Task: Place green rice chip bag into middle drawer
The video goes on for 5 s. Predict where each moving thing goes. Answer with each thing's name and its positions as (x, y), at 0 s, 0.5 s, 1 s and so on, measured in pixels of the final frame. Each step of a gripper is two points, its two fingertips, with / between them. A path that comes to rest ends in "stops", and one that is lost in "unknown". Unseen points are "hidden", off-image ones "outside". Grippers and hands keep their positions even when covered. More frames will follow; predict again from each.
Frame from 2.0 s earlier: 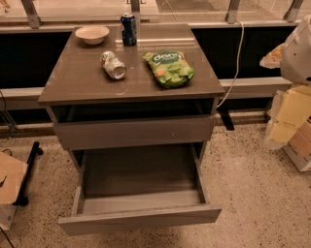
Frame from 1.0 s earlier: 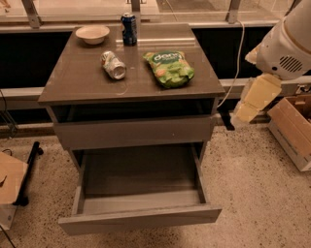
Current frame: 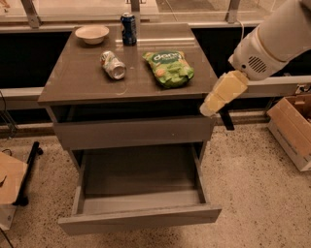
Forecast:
green rice chip bag: (170, 68) (170, 68) (170, 68) (170, 68) (170, 68) (170, 67) (172, 64) (173, 64) (179, 63) (177, 62) (175, 68)
robot gripper: (205, 112)/(230, 60) (180, 94)/(207, 53) (166, 85)/(194, 51) (157, 82)/(185, 54) (155, 82)/(182, 57) (157, 83)/(179, 62) (160, 82)/(171, 71) (162, 81)/(173, 70) (166, 80)/(177, 69) (166, 79)/(177, 67) (164, 85)/(175, 72)

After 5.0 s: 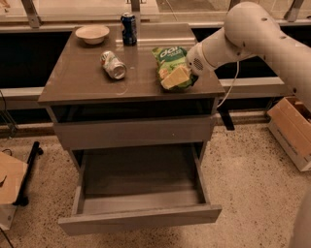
green rice chip bag: (175, 68) (179, 75) (184, 91) (191, 124) (188, 147) (180, 163) (171, 180) (166, 189) (165, 188) stops
robot gripper: (164, 85)/(175, 72) (173, 97)/(183, 80) (184, 116)/(190, 96) (191, 146)/(198, 128) (187, 166)/(194, 150) (179, 182)/(185, 167) (170, 197)/(176, 184) (163, 204)/(171, 191) (161, 201)/(169, 189) (159, 197)/(166, 186) (158, 199)/(169, 182)

